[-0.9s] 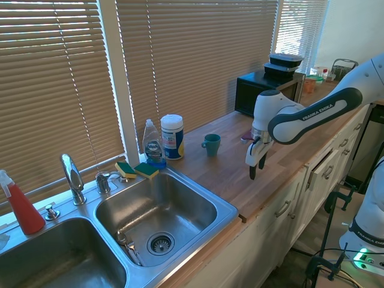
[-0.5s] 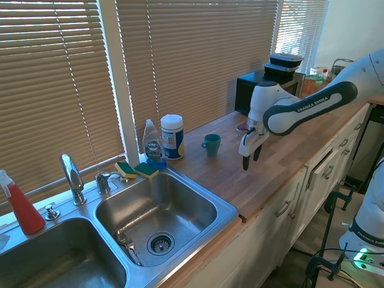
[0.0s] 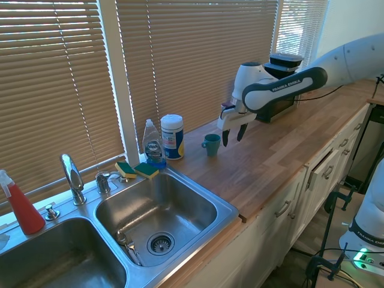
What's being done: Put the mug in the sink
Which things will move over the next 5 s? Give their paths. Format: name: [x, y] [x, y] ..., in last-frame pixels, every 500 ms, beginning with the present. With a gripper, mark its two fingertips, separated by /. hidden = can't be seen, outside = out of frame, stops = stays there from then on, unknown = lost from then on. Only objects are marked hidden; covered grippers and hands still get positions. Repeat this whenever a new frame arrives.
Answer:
teal mug: [212, 145] [212, 145] [212, 145] [212, 145] [212, 145] [211, 145] [203, 143] [181, 157] [156, 186] [146, 208] [147, 219]
gripper: [239, 140]/[226, 146] [228, 129]/[213, 131] [225, 137]/[211, 139] [227, 144]/[213, 147] [224, 147]/[215, 149] [219, 148]/[217, 148] [212, 145]/[212, 145] [190, 154]/[190, 154] [160, 188]/[160, 188] [152, 210]/[152, 210] [155, 218]/[155, 218]

